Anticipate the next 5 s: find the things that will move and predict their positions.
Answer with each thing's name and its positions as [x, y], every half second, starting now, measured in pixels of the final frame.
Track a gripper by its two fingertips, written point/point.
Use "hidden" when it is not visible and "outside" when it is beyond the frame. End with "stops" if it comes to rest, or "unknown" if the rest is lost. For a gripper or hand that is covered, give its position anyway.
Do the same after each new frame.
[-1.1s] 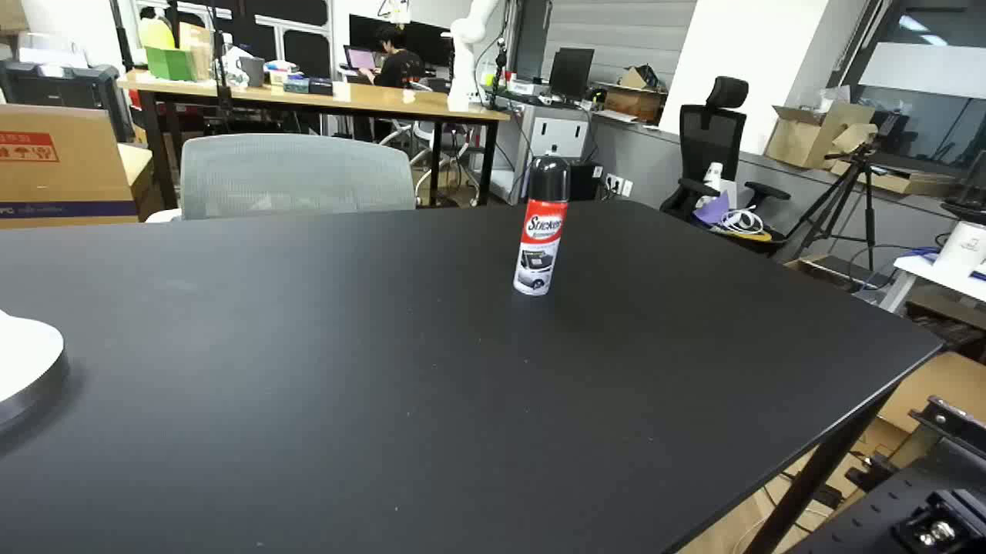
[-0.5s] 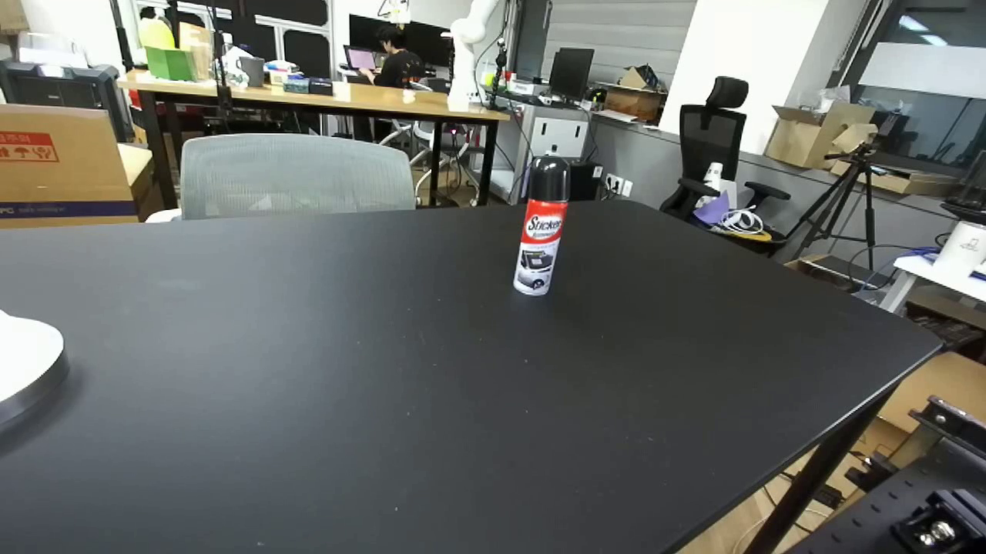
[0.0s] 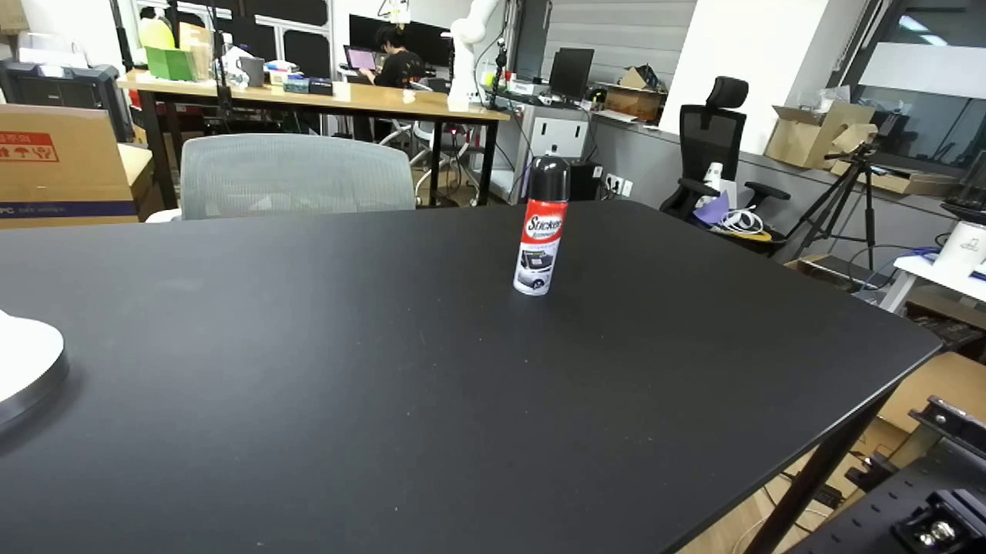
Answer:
black spray can cap: [549, 178] [549, 178] [549, 178] [549, 178] [549, 178] [549, 178] [549, 178] [548, 177] [547, 173] [545, 168] [545, 152]
black two-finger gripper: outside outside outside [599, 111]/[659, 117] [586, 121]/[646, 127] [548, 149]/[609, 151] [531, 165]/[591, 168] [526, 171]/[579, 174] [526, 171]/[570, 174] [526, 168]/[561, 171] [529, 151]/[562, 155]

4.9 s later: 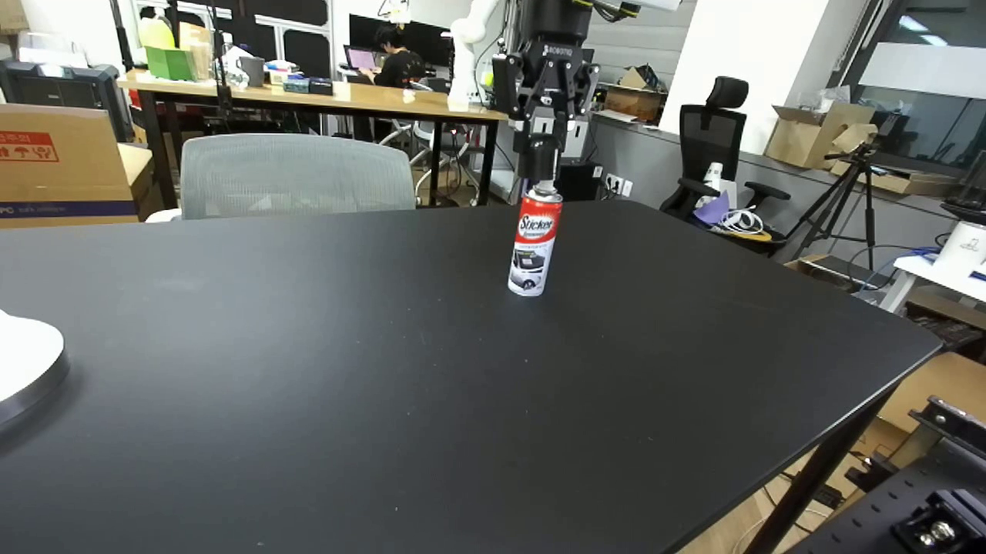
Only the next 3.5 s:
black spray can cap: [538, 157] [565, 141] [613, 177] [633, 204] [617, 231] [599, 258] [590, 275] [591, 282]
black two-finger gripper: [522, 157]/[555, 160] [549, 139]/[583, 144] [596, 175]/[632, 180] [616, 203]/[650, 207] [601, 229]/[634, 234] [583, 255]/[615, 260] [570, 271]/[606, 276] [562, 278]/[608, 283]

